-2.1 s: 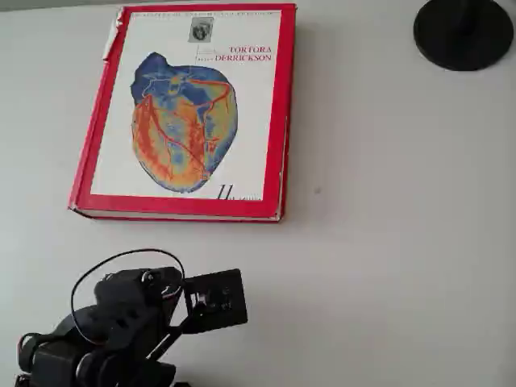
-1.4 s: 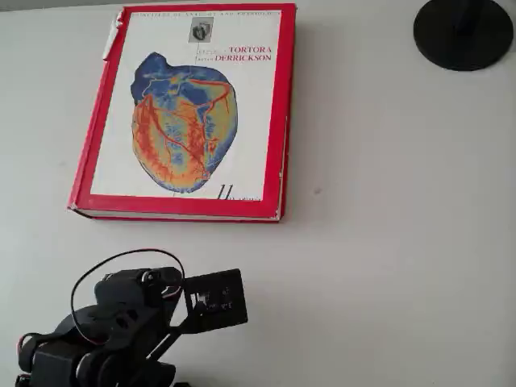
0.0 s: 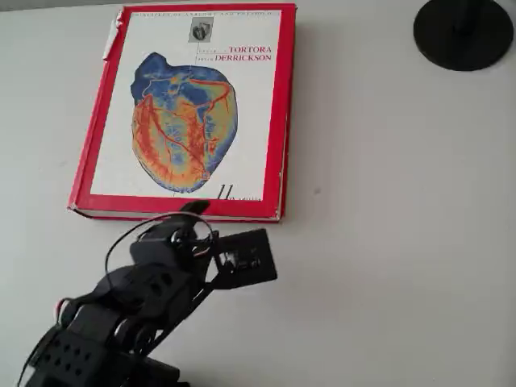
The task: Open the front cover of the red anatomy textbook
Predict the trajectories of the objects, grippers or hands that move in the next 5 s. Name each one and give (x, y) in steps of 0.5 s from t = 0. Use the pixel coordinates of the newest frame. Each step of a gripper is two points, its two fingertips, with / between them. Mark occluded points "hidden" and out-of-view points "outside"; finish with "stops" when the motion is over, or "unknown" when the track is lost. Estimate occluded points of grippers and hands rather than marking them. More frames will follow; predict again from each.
red textbook front cover: (186, 110) (186, 110) (177, 100) (164, 87) (109, 87) (53, 87) (39, 96) (36, 106) (34, 113) stops
black robot gripper: (209, 202)/(217, 232) (223, 188)/(228, 219) (201, 166)/(206, 196) (170, 141)/(177, 170) outside outside outside outside (168, 257)/(176, 265) (173, 265)/(178, 276) (175, 270)/(180, 282)

